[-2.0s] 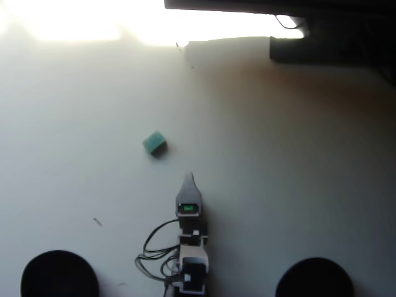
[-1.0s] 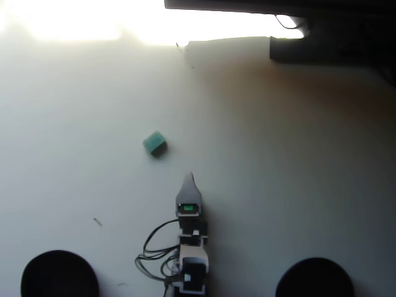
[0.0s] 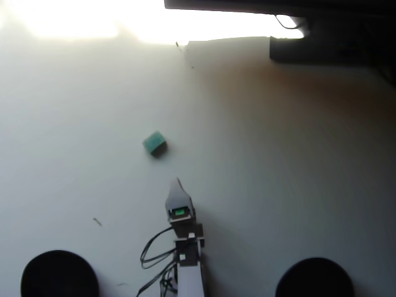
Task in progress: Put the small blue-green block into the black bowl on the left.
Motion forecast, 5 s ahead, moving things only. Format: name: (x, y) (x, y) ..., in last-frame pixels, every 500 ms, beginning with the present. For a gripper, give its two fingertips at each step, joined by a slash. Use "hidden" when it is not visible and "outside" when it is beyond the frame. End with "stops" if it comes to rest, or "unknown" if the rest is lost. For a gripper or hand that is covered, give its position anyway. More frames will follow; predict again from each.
small blue-green block: (155, 144) (155, 144) (155, 144) (155, 144) (155, 144) (156, 144) (153, 146) (131, 179) (98, 234) (66, 288) hidden
gripper: (175, 172)/(179, 191) (150, 163)/(161, 184) (137, 151)/(151, 172) (149, 147)/(161, 169) (146, 144)/(157, 165) (153, 146)/(162, 163) (155, 151)/(158, 157) (119, 187)/(125, 192) (91, 242)/(98, 244) (79, 290)/(86, 289) outside/(81, 294)

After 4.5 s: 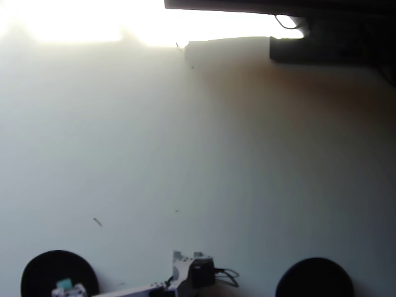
gripper: (79, 290)/(86, 289) outside/(81, 294) (82, 217)/(108, 227) (153, 151)/(161, 175) (183, 157)/(184, 177) (187, 154)/(187, 172) (187, 155)/(187, 166) (188, 156)/(189, 166) (185, 163)/(187, 178) (185, 176)/(186, 195) (185, 176)/(186, 195)

